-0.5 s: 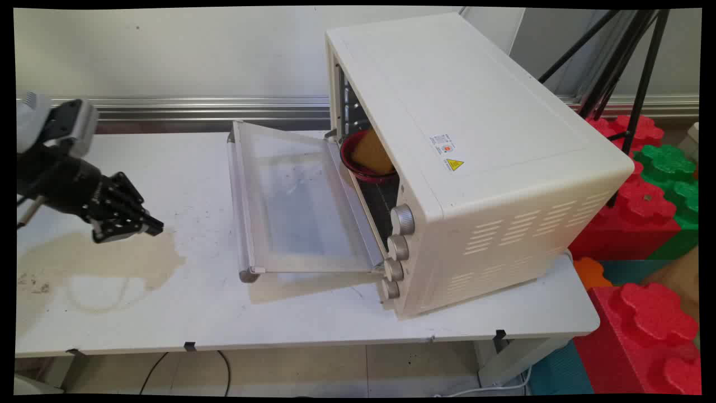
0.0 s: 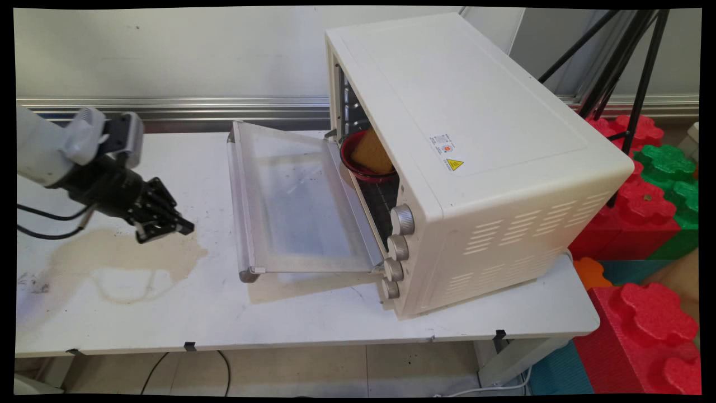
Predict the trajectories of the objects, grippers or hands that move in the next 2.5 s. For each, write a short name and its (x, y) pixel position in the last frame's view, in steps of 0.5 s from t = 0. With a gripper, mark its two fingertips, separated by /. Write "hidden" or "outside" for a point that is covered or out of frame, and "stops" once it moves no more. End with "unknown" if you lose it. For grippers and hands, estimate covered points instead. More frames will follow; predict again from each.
glass oven door: (300, 199) (300, 199) (300, 198) (301, 197) (304, 191) (307, 185)
robot gripper: (194, 224)/(188, 233) (217, 227)/(211, 235) (234, 226)/(229, 233) (250, 223)/(246, 231) (259, 213)/(255, 221) (268, 202)/(263, 211)

